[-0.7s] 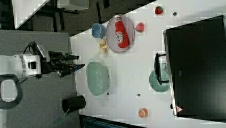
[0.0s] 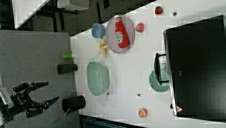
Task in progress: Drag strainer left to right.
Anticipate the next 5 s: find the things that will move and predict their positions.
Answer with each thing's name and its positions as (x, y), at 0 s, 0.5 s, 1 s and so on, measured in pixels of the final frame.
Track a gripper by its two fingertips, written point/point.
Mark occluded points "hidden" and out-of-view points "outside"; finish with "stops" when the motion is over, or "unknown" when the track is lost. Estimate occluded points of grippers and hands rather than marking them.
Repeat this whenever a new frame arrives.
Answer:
green oval strainer: (98, 78) (98, 78) (98, 78) (98, 78) (98, 78) (98, 79) (102, 78) (109, 76) (115, 75) (122, 74) (129, 74)
black robot gripper: (48, 83)/(59, 98) (61, 82)/(68, 96) (74, 82)/(77, 94) (84, 81)/(86, 93) (91, 80)/(93, 92) (99, 79)/(100, 91) (106, 76)/(107, 89) (113, 73)/(114, 87) (120, 69)/(121, 84) (128, 67)/(129, 83) (136, 66)/(137, 83)

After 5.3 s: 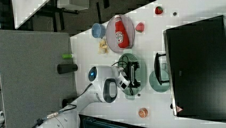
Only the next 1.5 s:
black robot gripper: (139, 67)/(141, 84) (136, 68)/(138, 85) (106, 77)/(109, 95) (75, 85)/(81, 104)

